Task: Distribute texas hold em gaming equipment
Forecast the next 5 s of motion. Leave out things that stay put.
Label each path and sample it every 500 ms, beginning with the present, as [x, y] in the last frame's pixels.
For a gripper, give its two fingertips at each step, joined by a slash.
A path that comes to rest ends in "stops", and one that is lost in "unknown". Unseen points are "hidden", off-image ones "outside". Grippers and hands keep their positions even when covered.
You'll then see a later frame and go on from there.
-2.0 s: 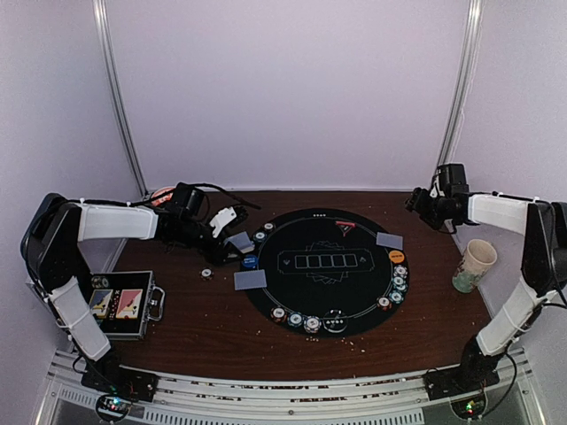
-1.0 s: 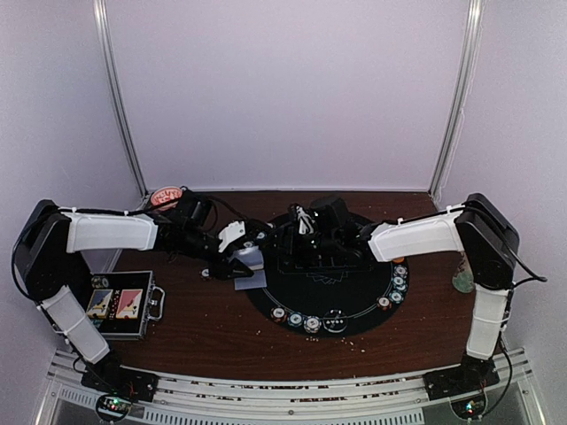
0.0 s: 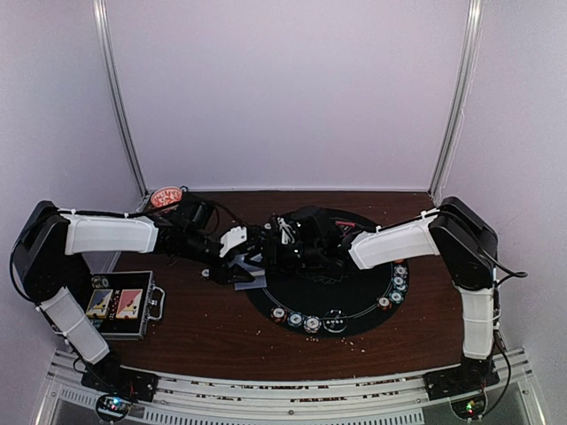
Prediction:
deck of blue-backed cards: [247, 265] [247, 266] [248, 267] [248, 268] [250, 269] [252, 270] [251, 270] [251, 270] [250, 273] stops
blue-backed playing card: [248, 262] [249, 263] [249, 264] [250, 265] [252, 267] [254, 267] [254, 268] [254, 269] [253, 270] stops
robot's left gripper: [252, 261]/[253, 280] [250, 262]/[252, 281] [250, 263]/[252, 281] [252, 264]/[253, 283] [252, 265]/[253, 284] [255, 264]/[256, 284] [255, 262]/[256, 286] [254, 258]/[255, 289] stops

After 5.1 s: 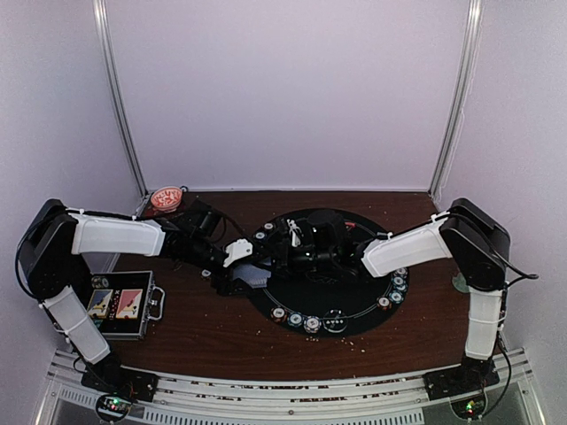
blue-backed playing card: [253, 274] [253, 274] [254, 274] [256, 275] [257, 275] [258, 276] [258, 276] [258, 276] [270, 275] [329, 280] [358, 294]
robot's left gripper: [255, 267]/[254, 293] [255, 271]/[254, 292] [254, 275]/[253, 293] stops
robot's right gripper: [255, 263]/[256, 264] [255, 266]/[256, 267] [255, 269]/[257, 271] [259, 267]/[264, 270] [263, 267]/[266, 269] [266, 268]/[270, 269] [266, 264]/[270, 265] [268, 269]/[268, 269] [284, 268]/[284, 268] [341, 276]/[341, 276] [372, 295]/[372, 295]

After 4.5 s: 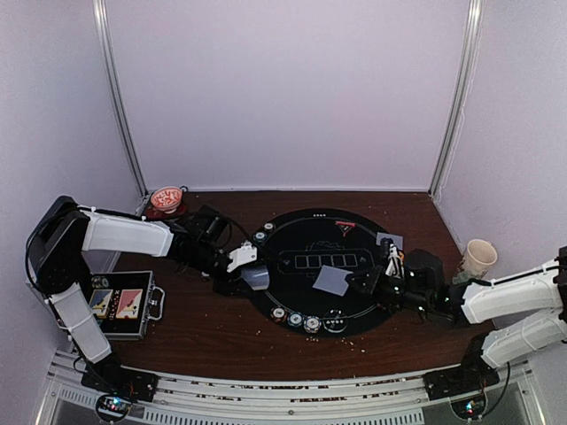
blue-backed playing card: [333, 281] [360, 295] [363, 309] [360, 313] [359, 319] stops
robot's right gripper: [347, 278]/[347, 278] [372, 297]/[372, 297] [375, 311]/[375, 311] [368, 319]/[369, 320] [368, 322]/[378, 327] [367, 297]/[388, 305] [297, 265]/[322, 272] [257, 271]/[276, 277] [253, 268]/[266, 274] [256, 265]/[267, 270] [255, 270]/[263, 274]

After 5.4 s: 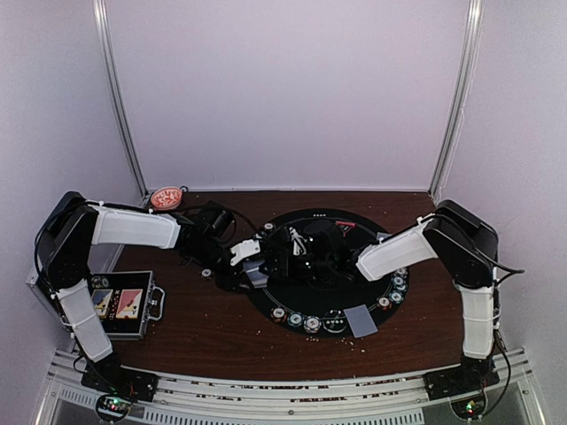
deck of blue-backed cards: [255, 272] [255, 272] [255, 272] [255, 274] [255, 274] [254, 274] [254, 274] [240, 257] [225, 240] [222, 236] [222, 236]
blue-backed playing card: [255, 269] [255, 269] [255, 269] [255, 272] [256, 272] [262, 270] [268, 268] [258, 269] [248, 270] [247, 274] [248, 278]
blue-backed playing card: hidden hidden hidden hidden hidden hidden [254, 271] [240, 254] [225, 237] [222, 233] [222, 233]
robot's left gripper: [250, 276]/[253, 290] [250, 275]/[253, 289] [251, 276]/[253, 289] [252, 278]/[253, 292] [251, 278]/[253, 291] [251, 278]/[253, 291] [251, 278]/[253, 291] [238, 263]/[241, 276] [219, 243]/[223, 255] stops
robot's right gripper: [262, 268]/[268, 270] [266, 264]/[270, 265] [259, 265]/[271, 269] [252, 270]/[261, 274] [256, 270]/[262, 272] [265, 268]/[269, 269] [275, 264]/[275, 264] [289, 254]/[289, 254] [253, 264]/[253, 264] [250, 272]/[250, 272] [254, 275]/[257, 277]

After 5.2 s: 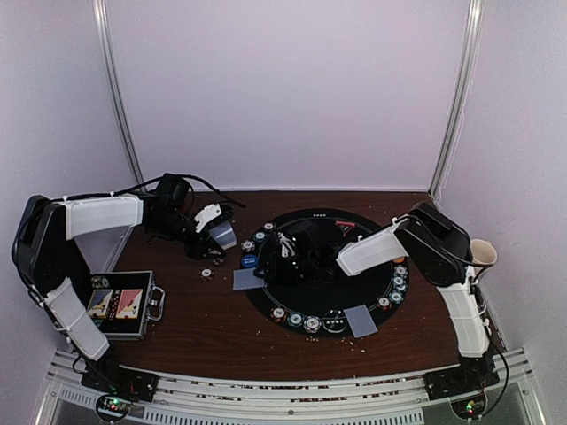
deck of blue-backed cards: [222, 236] [224, 237] [233, 246] [240, 256] [242, 261] [242, 262] stops
blue-backed playing card: [222, 233] [224, 234] [233, 243] [240, 254] [242, 259] [244, 260] [250, 260] [257, 260] [261, 260] [296, 249] [375, 230]
robot's left gripper: [220, 243]/[224, 255] [221, 243]/[225, 255] [235, 255]/[237, 268] [239, 261]/[241, 275] [241, 266]/[242, 280] [239, 266]/[241, 280] [244, 266]/[244, 281] [243, 267]/[244, 282] stops
robot's right gripper: [256, 272]/[260, 274] [263, 255]/[278, 259] [254, 247]/[266, 253] [245, 250]/[257, 257] [241, 259]/[252, 264] [248, 258]/[253, 260] [256, 259]/[258, 259] [262, 255]/[266, 256] [263, 255]/[263, 255] [303, 239]/[303, 239] [386, 225]/[386, 225]

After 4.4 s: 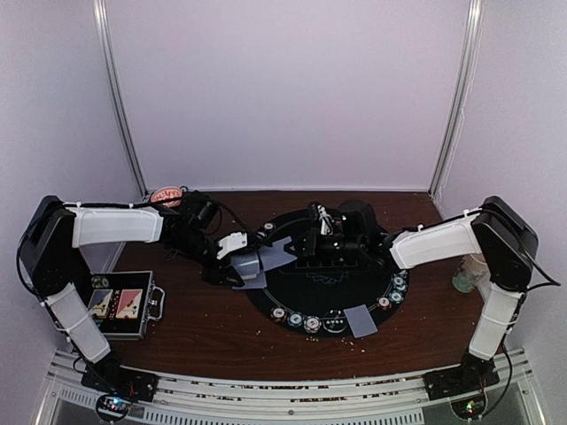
blue-backed playing card: [277, 254] [371, 229] [390, 235] [389, 236] stops
robot's right gripper: [287, 247]/[287, 247] [377, 225]/[377, 225] [396, 231]/[396, 231] [395, 232]/[395, 232] [396, 230]/[398, 233] [404, 223]/[414, 234] [354, 204]/[368, 214] [268, 261]/[282, 266] [251, 261]/[261, 265] [250, 262]/[255, 264] [253, 264]/[255, 265]

